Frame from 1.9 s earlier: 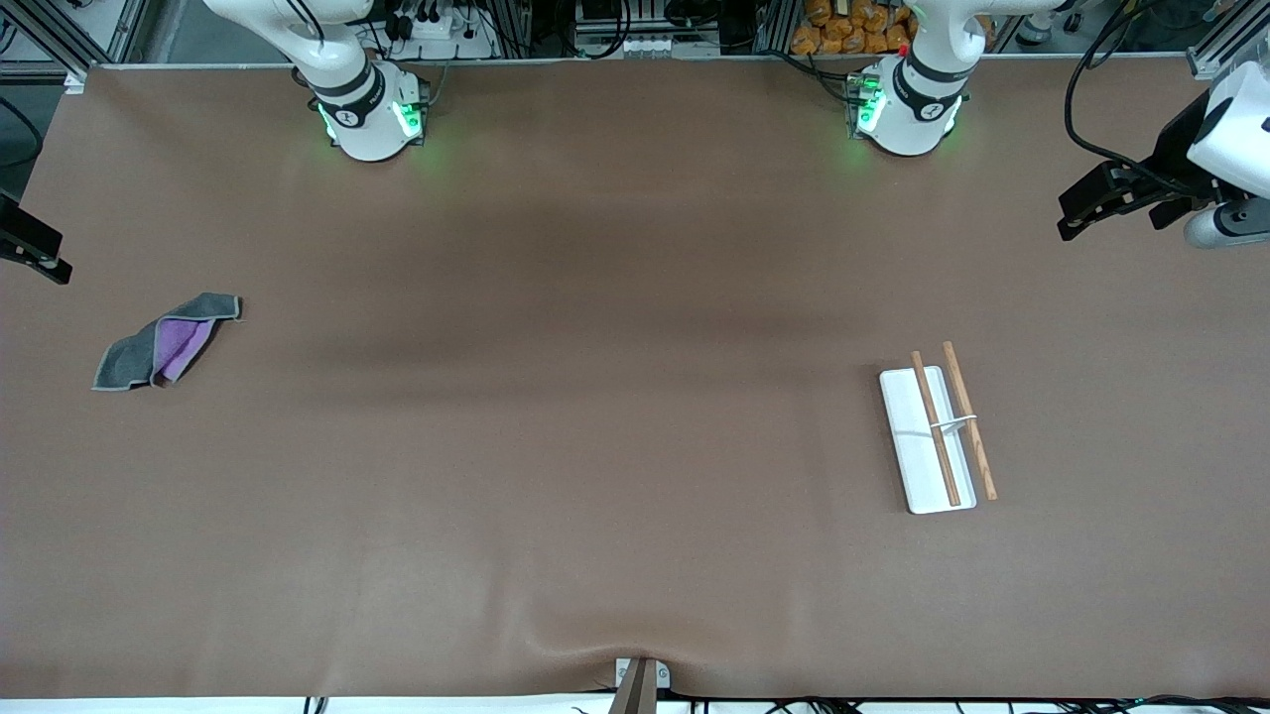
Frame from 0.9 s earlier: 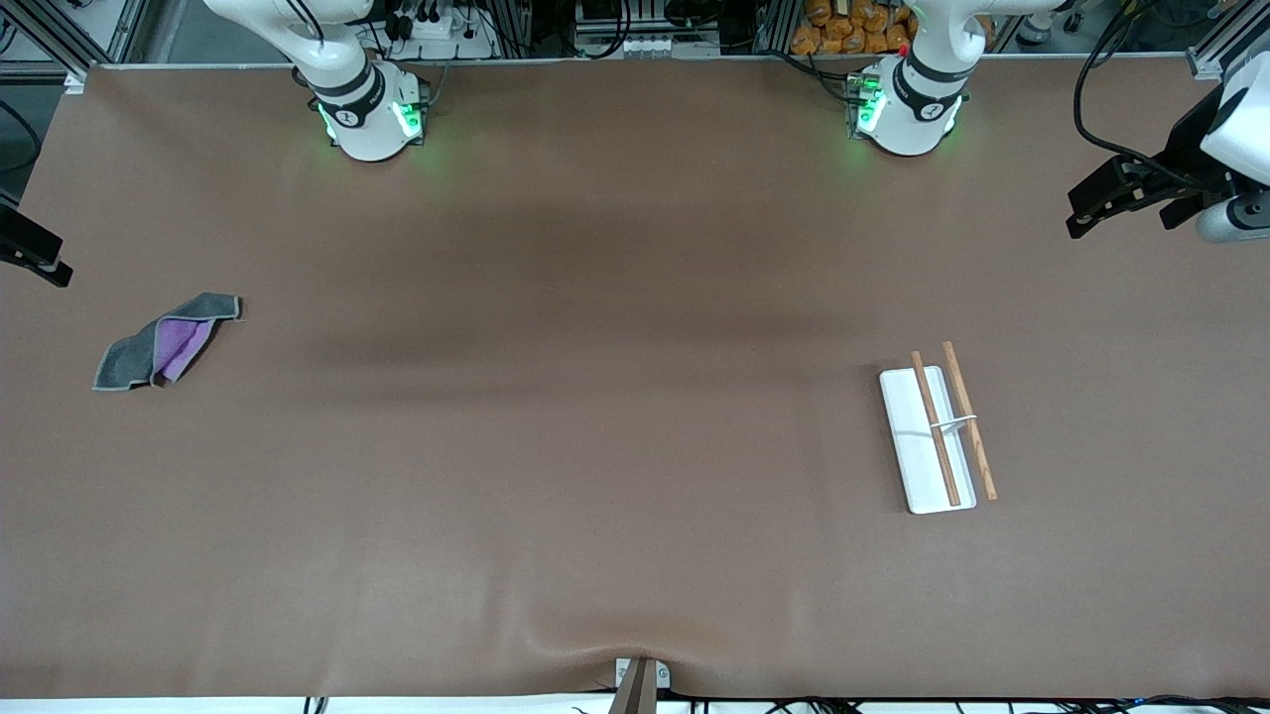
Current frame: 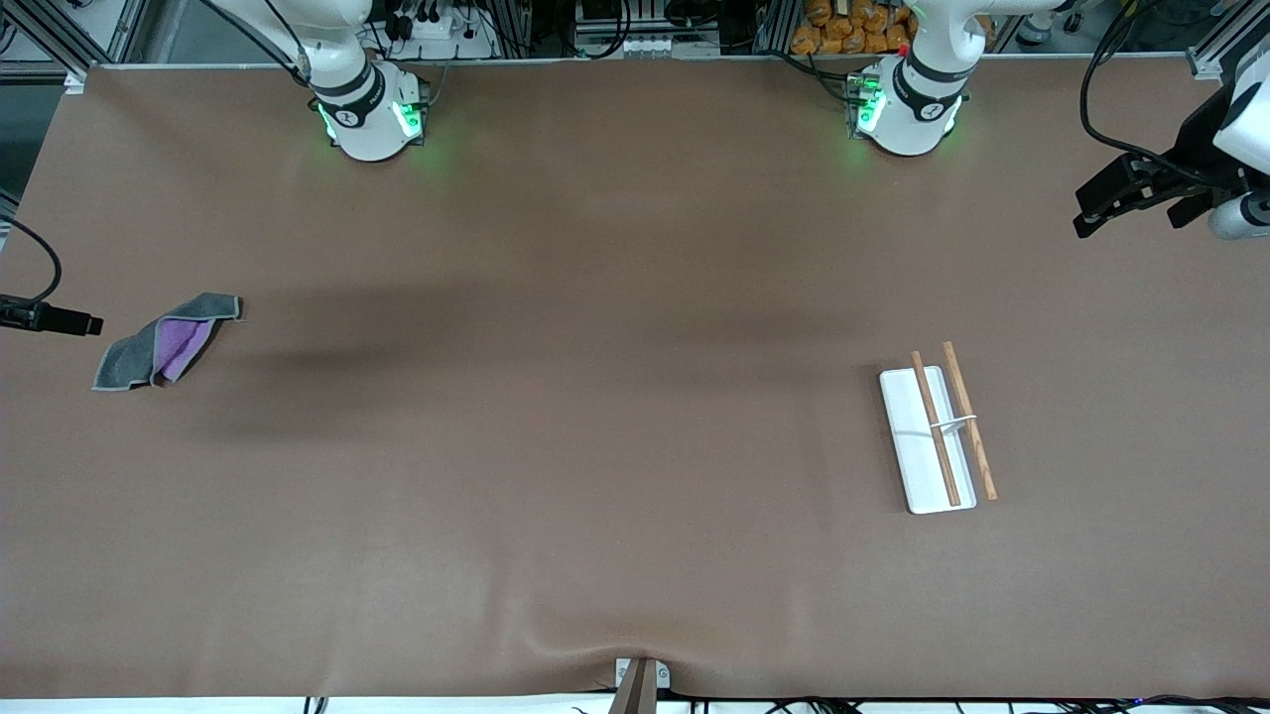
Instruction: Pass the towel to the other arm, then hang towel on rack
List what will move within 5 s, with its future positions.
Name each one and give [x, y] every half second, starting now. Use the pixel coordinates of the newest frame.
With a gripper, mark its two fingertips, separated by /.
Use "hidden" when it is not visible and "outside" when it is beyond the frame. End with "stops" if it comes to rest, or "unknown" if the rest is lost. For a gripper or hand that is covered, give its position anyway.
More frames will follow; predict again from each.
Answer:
grey and purple towel: [167, 343] [167, 343] [167, 343] [167, 343] [168, 341] [176, 337] [246, 322] [324, 325] [428, 346] [531, 367] [623, 375]
robot's left gripper: [1081, 231]/[1167, 222] [1082, 231]/[1168, 221] [1081, 231]/[1168, 221] [1079, 233]/[1166, 223] [1079, 233]/[1165, 223] [1080, 234]/[1166, 224] [1081, 234]/[1167, 224] [1069, 244]/[1155, 237] [1037, 260]/[1123, 256] [995, 277]/[1077, 278] [933, 321]/[999, 321]
robot's right gripper: [29, 313]/[97, 326] [61, 311]/[117, 329] [95, 314]/[145, 331] [132, 324]/[165, 336] [164, 327]/[165, 328] [151, 308]/[152, 309] [197, 289]/[198, 290] [288, 288]/[289, 289] [380, 309]/[380, 310] [507, 326]/[507, 327] [633, 331]/[633, 332]

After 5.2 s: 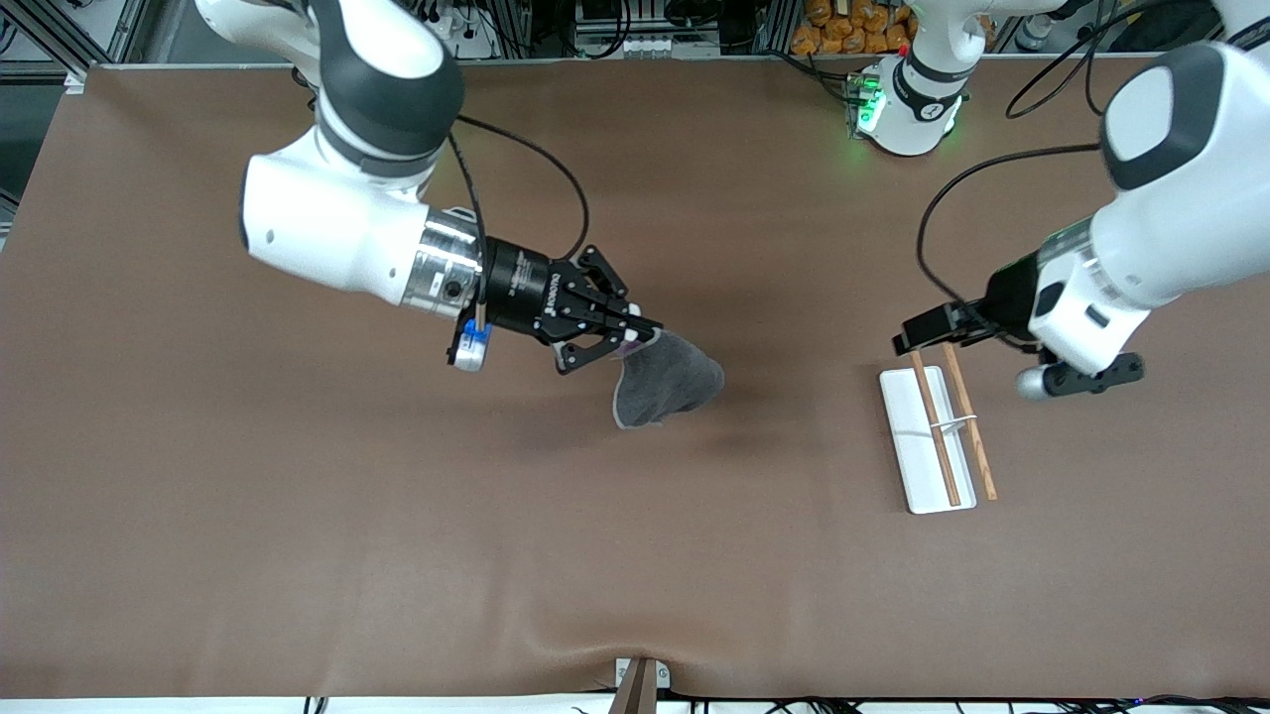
grey and purple towel: [665, 379] [685, 370] [696, 364] [696, 363] [693, 362] [689, 362] [699, 373] [746, 401] [845, 410] [873, 405] [889, 407]
robot's left gripper: [897, 348]/[955, 339] [830, 368]/[869, 329] [783, 409]/[799, 348] [756, 407]/[762, 341] [728, 395]/[733, 332] [723, 373]/[724, 361] [727, 374]/[728, 372] [794, 400]/[794, 399] [837, 384]/[838, 383] [890, 392]/[892, 392] [933, 401]/[935, 401]
robot's right gripper: [663, 333]/[663, 334] [688, 321]/[687, 323] [700, 315]/[700, 317] [700, 316]/[699, 318] [699, 317]/[698, 318] [699, 317]/[698, 318] [697, 319]/[696, 321] [691, 295]/[683, 345] [591, 289]/[602, 358] [448, 280]/[487, 331] [320, 296]/[371, 343]

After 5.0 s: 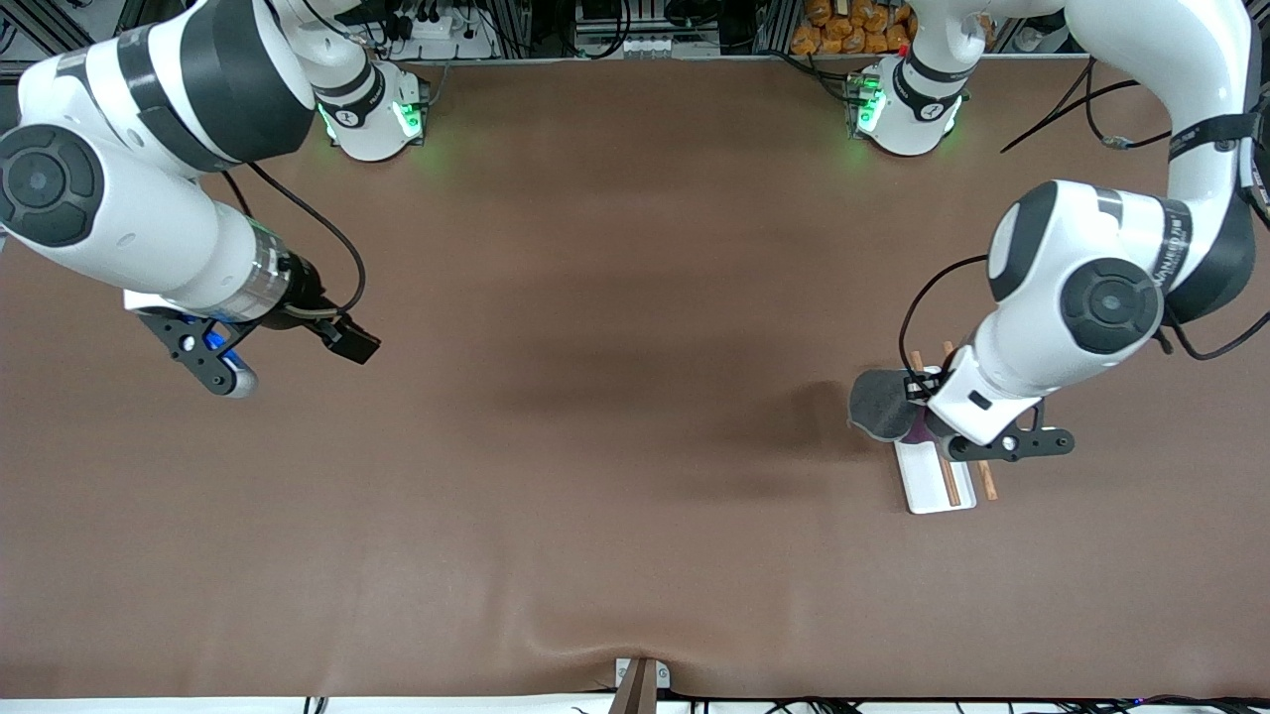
grey and purple towel: [889, 407] [894, 406] [904, 406] [939, 409] [952, 408] [959, 407] [962, 407] [964, 407] [955, 406] [943, 405] [943, 405]
robot's left gripper: [933, 401]/[935, 401] [920, 399]/[922, 399] [945, 401]/[946, 401] [984, 405]/[985, 405] [1018, 403]/[1019, 403] [1036, 401]/[1037, 401] [1040, 403]/[1041, 402] [1032, 406]/[1045, 402] [1005, 414]/[1058, 402] [1015, 396]/[1080, 384] [1059, 353]/[1137, 340]
robot's right gripper: [319, 297]/[370, 343] [187, 303]/[249, 341] [79, 283]/[156, 296] [56, 268]/[131, 275] [8, 263]/[95, 268] outside/[85, 266] outside/[79, 264] stops

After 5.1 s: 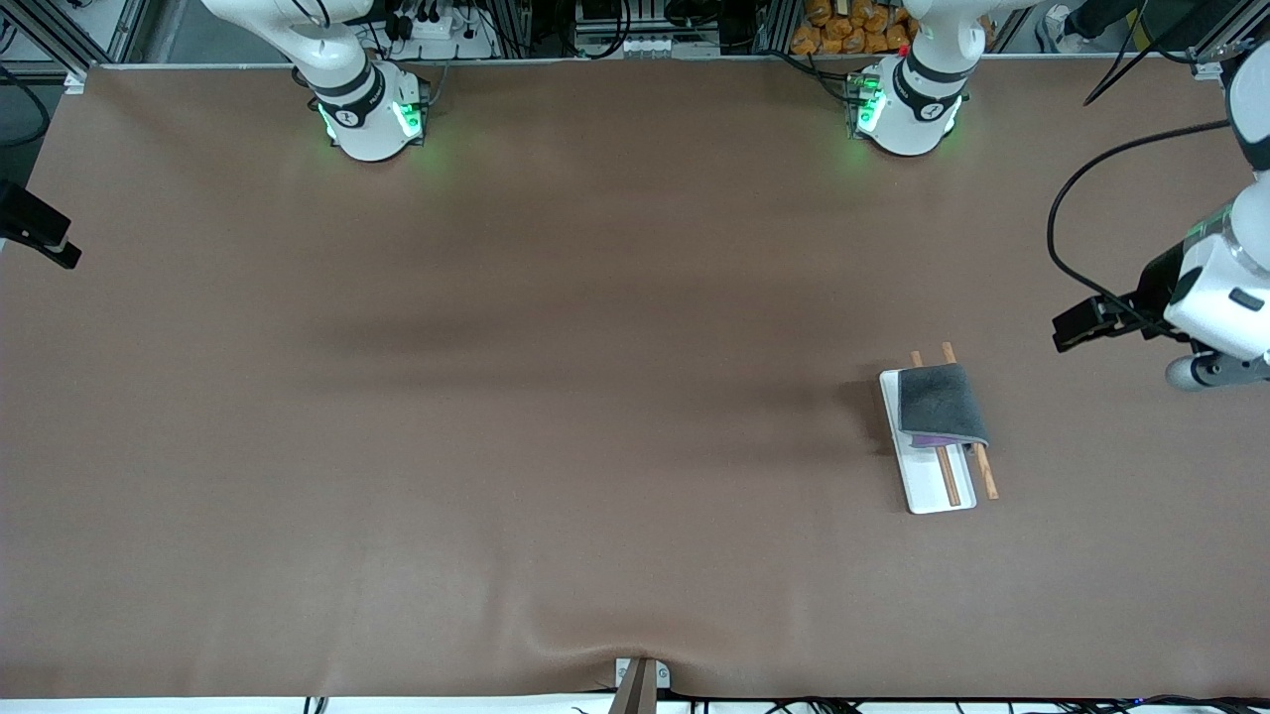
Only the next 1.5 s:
robot's left gripper: [1061, 345]/[1140, 332] [1079, 308]/[1165, 295] [1088, 282]/[1178, 269] [1068, 267]/[1153, 256]

